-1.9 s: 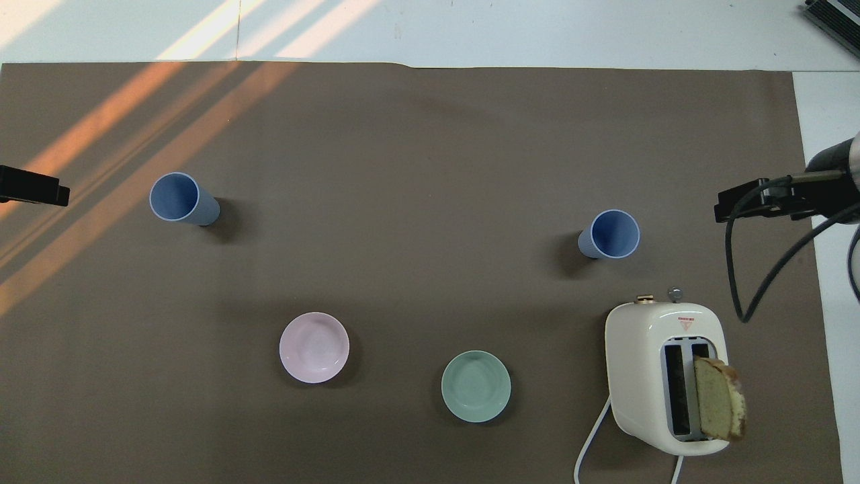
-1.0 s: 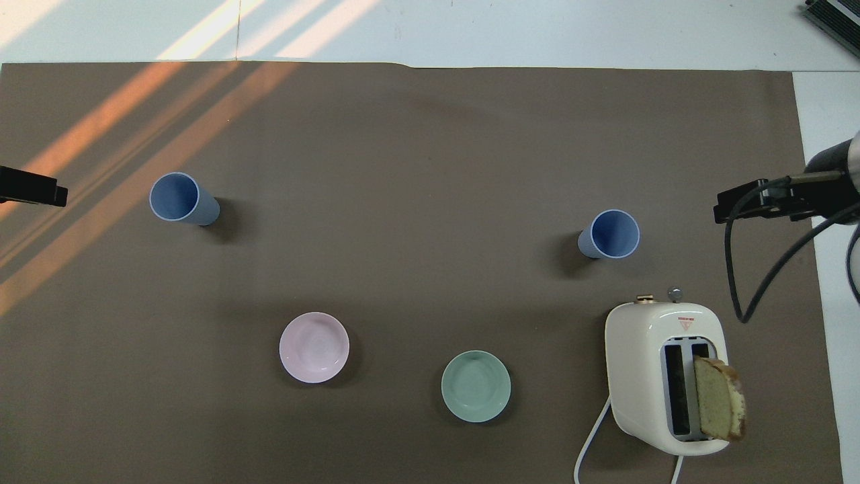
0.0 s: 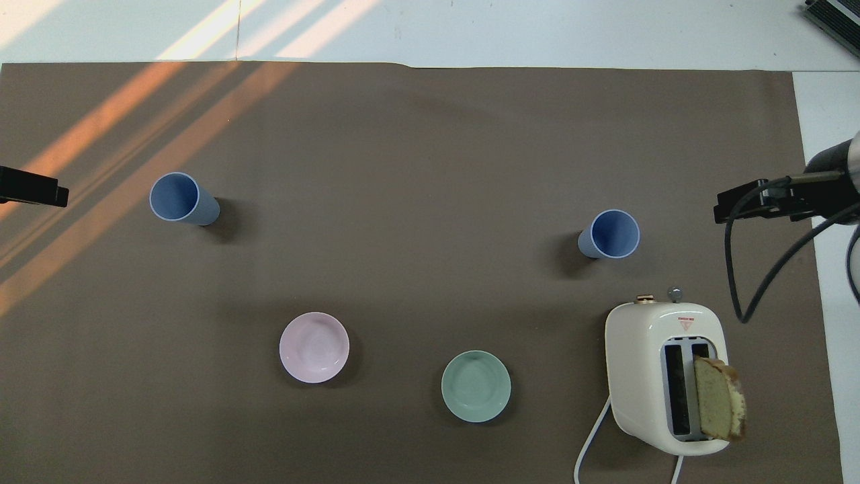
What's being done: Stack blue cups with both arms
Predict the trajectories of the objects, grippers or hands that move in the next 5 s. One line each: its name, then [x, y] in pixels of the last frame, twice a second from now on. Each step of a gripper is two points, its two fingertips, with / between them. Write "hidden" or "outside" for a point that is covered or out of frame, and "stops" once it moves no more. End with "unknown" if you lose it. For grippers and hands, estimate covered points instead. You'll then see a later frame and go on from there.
blue cup: [183, 199] [183, 199] [183, 199] [183, 199] [183, 199] [183, 199] [184, 199] [188, 199] [270, 212] [359, 253] [403, 276]
robot's left gripper: [56, 196]/outside [54, 197]/outside [57, 200]/outside [57, 199]/outside [93, 181]/[22, 169] [151, 190]/[96, 181] [180, 202]/[145, 197] [178, 198]/[177, 198] [295, 226]/[293, 226] [388, 274]/[386, 274] [397, 267]/[359, 263]

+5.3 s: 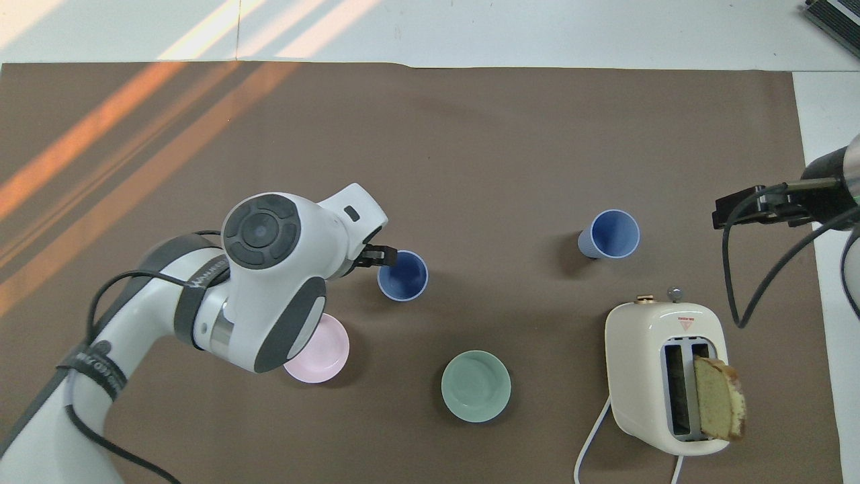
blue cup: [610, 234] [610, 234] [610, 234] [610, 234] [610, 234] [608, 230] [561, 210] [452, 202] [394, 221] [396, 238] [398, 257]
robot's left gripper: [364, 252]/[310, 250] [196, 228]/[132, 223] [76, 204]/[0, 201] stops
robot's right gripper: [788, 219]/[719, 221] [739, 227]/[681, 228] [682, 221]/[631, 224] [660, 226]/[612, 229] [641, 229]/[622, 231] [630, 229]/[628, 229] [595, 195]/[592, 195] [472, 208]/[469, 208] [427, 223]/[424, 223] [428, 242]/[425, 242] [429, 258]/[426, 258]

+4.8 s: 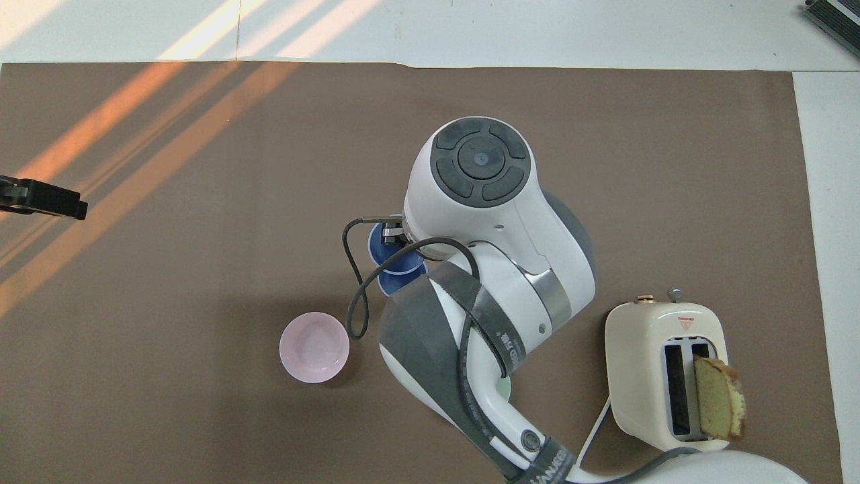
blue cup: [396, 247] [400, 266] [402, 273] stops
robot's right gripper: [427, 251]/[424, 250] [432, 270]/[428, 270] [431, 274]/[428, 274] [443, 270]/[399, 269] [570, 228]/[504, 233] [798, 204]/[724, 205] [821, 204]/[747, 202] [817, 205]/[744, 203] [817, 205]/[744, 203] [820, 207]/[746, 204] [807, 205]/[732, 204]

